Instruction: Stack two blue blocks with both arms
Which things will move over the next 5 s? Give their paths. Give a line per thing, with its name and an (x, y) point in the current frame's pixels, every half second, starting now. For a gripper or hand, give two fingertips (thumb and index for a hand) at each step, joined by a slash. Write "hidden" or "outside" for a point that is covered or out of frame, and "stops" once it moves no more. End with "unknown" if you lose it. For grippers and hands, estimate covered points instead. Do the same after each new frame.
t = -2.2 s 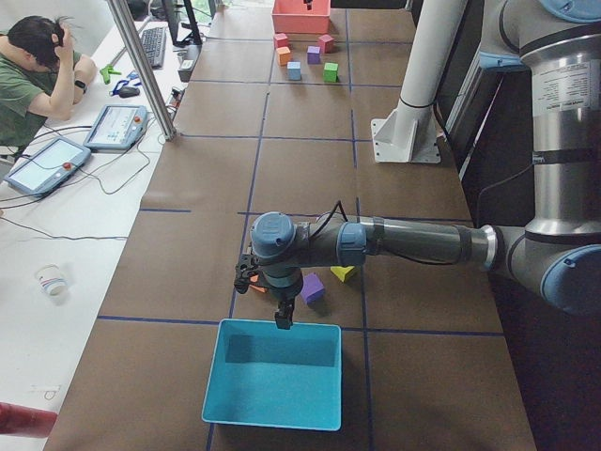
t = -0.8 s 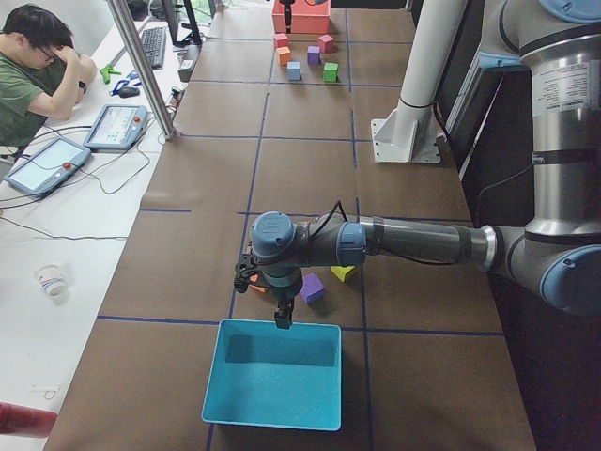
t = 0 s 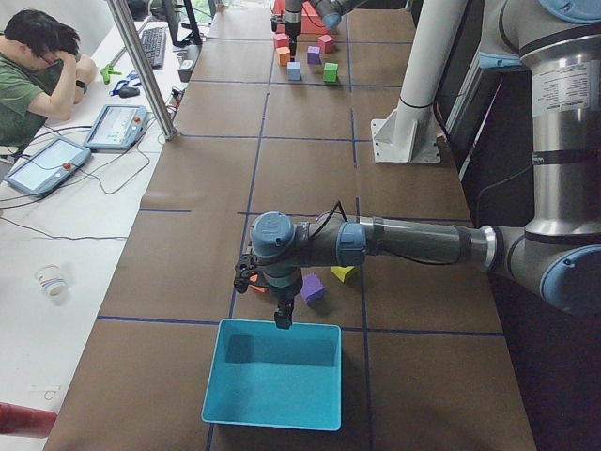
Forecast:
light blue block: (294, 70) (294, 70) (294, 70) (292, 74) (287, 81) (282, 101) (277, 128) (280, 136) stops
hand on the left: (56, 54)/(52, 51) (56, 56)/(59, 45) (55, 56)/(61, 42) (54, 55)/(60, 41) (54, 54)/(60, 39) stops
robot's right gripper: (295, 66)/(295, 56) (296, 74)/(295, 64) (298, 78)/(298, 69) (299, 81)/(299, 73) (294, 84)/(294, 79) (288, 109)/(290, 101) (282, 138)/(285, 130) (284, 145)/(287, 136) (280, 142)/(283, 129) (270, 115)/(274, 103) (269, 79)/(270, 69)

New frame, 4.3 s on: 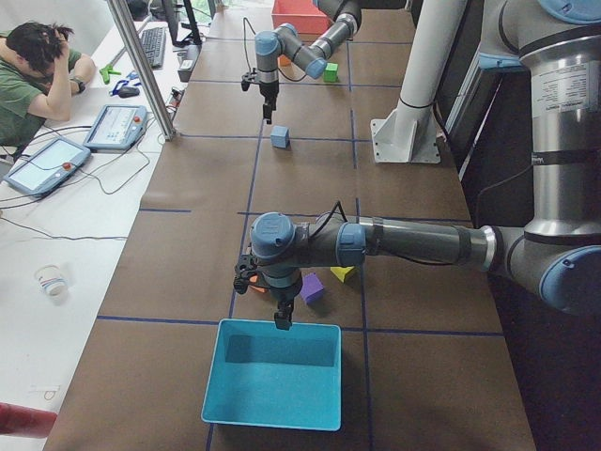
light blue block: hidden hidden hidden hidden hidden (265, 232) (265, 232) (265, 232) (264, 229) (261, 212) (259, 186)
hand on the left: (54, 51)/(57, 33) (56, 51)/(60, 35) (58, 52)/(62, 37) (59, 53)/(63, 38) (59, 54)/(64, 39) (59, 54)/(65, 40) (59, 54)/(64, 39) (59, 53)/(64, 38) (59, 52)/(63, 36) (57, 48)/(59, 32) (45, 42)/(48, 26)
robot's left gripper: (289, 324)/(295, 291) (286, 321)/(293, 288) (267, 307)/(277, 275) (253, 294)/(267, 264) (251, 277)/(264, 249) (264, 254)/(270, 229) (265, 238)/(267, 215) (267, 241)/(268, 220) (266, 245)/(267, 224) (266, 241)/(268, 227) (258, 198)/(261, 186)
robot's right gripper: (272, 127)/(276, 115) (271, 92)/(272, 81) (273, 53)/(271, 44) (294, 22)/(289, 15) (310, 12)/(305, 6) stops

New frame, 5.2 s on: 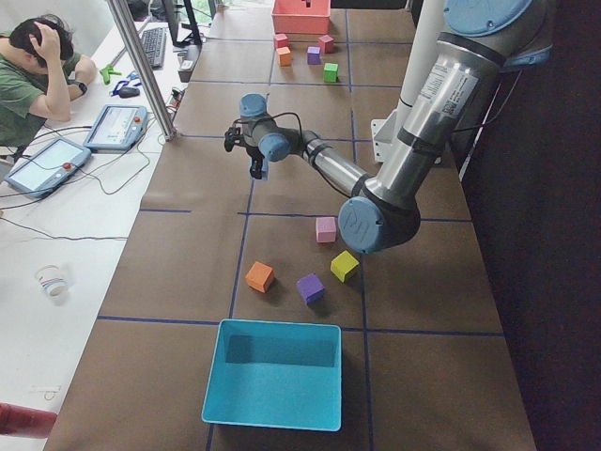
light blue block: (259, 168) (267, 128) (274, 124) stops
hand on the left: (31, 38)/(36, 23) (10, 46)/(5, 41) (8, 49)/(1, 43) (7, 50)/(1, 44) (7, 52)/(1, 46) (8, 53)/(2, 46) (14, 53)/(7, 44) (17, 52)/(10, 43) (18, 52)/(12, 43) stops
robot's left gripper: (259, 179)/(262, 168) (266, 135)/(271, 126) (275, 130)/(280, 122) (277, 132)/(281, 125) (275, 134)/(283, 122) (272, 128)/(280, 115) (259, 138)/(268, 123) (236, 198)/(249, 179) (238, 276)/(252, 248) (269, 327)/(279, 295) (286, 344)/(295, 311)

